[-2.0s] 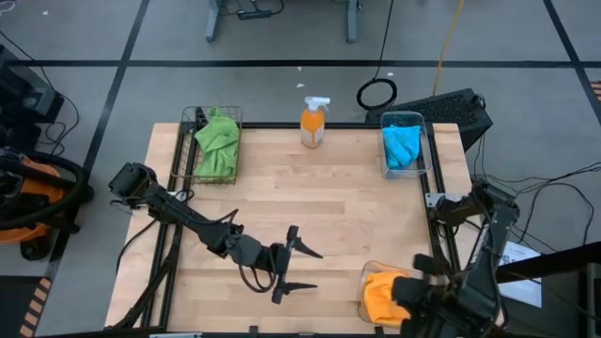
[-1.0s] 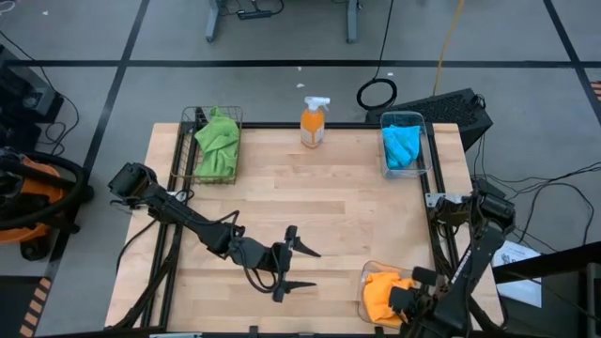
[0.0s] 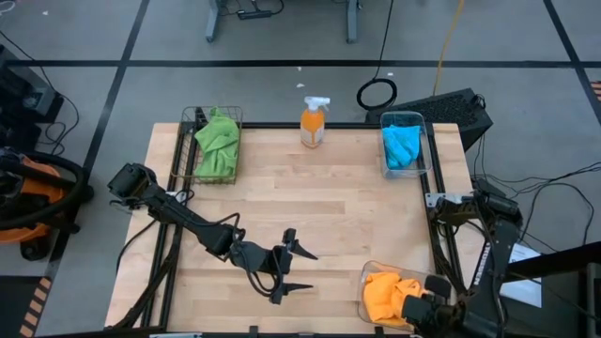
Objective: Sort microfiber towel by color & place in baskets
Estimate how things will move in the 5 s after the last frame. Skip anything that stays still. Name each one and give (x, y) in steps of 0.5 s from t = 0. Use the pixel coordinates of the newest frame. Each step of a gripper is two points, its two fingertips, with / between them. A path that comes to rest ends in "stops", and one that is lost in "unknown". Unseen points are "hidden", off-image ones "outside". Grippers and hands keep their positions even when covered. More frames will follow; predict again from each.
robot's left gripper: (317, 260)/(312, 287) (317, 260)/(312, 287) (317, 259)/(312, 285) (308, 250)/(305, 266) (286, 239)/(285, 243) (286, 239)/(286, 243) (286, 241)/(285, 245) (286, 240)/(285, 244) (290, 225)/(290, 229) (291, 213)/(291, 216) (286, 202)/(286, 205)
robot's right gripper: (415, 321)/(418, 310) (413, 312)/(413, 311) (411, 302)/(411, 302) (399, 281)/(399, 281) (402, 281)/(402, 281) (415, 298)/(415, 296) (423, 309)/(426, 292) (400, 271)/(402, 259) (369, 245)/(369, 245) (364, 218)/(364, 218) (361, 216)/(361, 216)

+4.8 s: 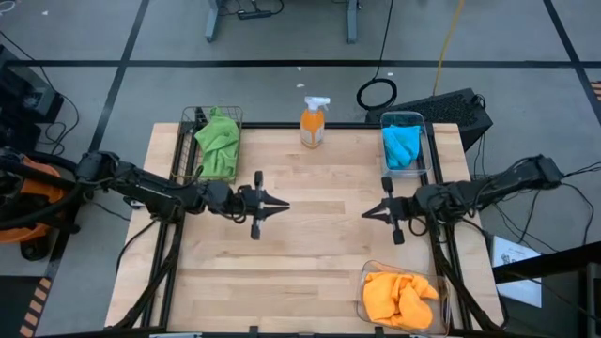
robot's left gripper: (290, 205)/(290, 208) (279, 194)/(280, 197) (273, 192)/(273, 194) (268, 193)/(269, 195) (262, 194)/(262, 194) (259, 192)/(259, 192) (252, 190)/(252, 190) (246, 190)/(246, 190) (238, 189)/(238, 189) stops
robot's right gripper: (362, 216)/(362, 216) (361, 216)/(361, 216) (363, 220)/(363, 220) (363, 221)/(363, 221) (363, 219)/(363, 219) (364, 216)/(364, 216) (367, 213)/(367, 213) (372, 211)/(372, 211) (373, 212)/(373, 212) stops

